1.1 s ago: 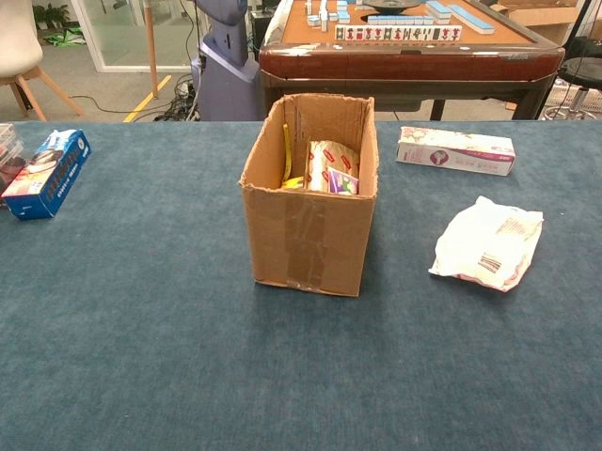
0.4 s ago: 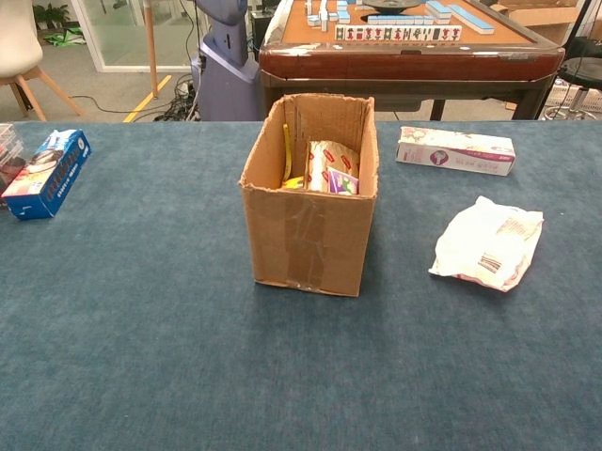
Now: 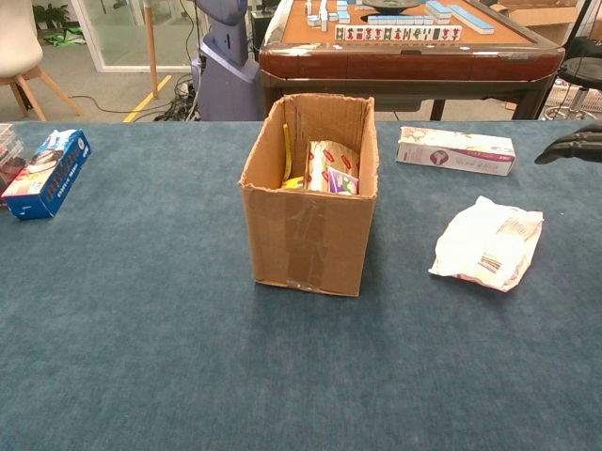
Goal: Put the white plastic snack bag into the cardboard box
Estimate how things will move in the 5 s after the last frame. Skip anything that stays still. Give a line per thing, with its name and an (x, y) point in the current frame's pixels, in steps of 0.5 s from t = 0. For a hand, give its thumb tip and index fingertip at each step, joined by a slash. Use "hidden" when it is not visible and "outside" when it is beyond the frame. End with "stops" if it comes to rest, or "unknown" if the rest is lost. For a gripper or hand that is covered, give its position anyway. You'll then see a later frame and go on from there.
white plastic snack bag: (487, 244) (487, 246) (485, 252) (501, 254) (512, 222) (480, 108) (397, 60) (338, 109) (310, 150) (307, 158) (307, 158)
five-fingered robot hand: (600, 239)/(536, 162) (540, 260)/(457, 188) (504, 280)/(423, 221) (496, 282)/(447, 238) (485, 247)/(450, 200) (448, 139)/(414, 81) (373, 92)/(335, 41) (338, 125)/(275, 63) (346, 136)/(261, 44) outside outside

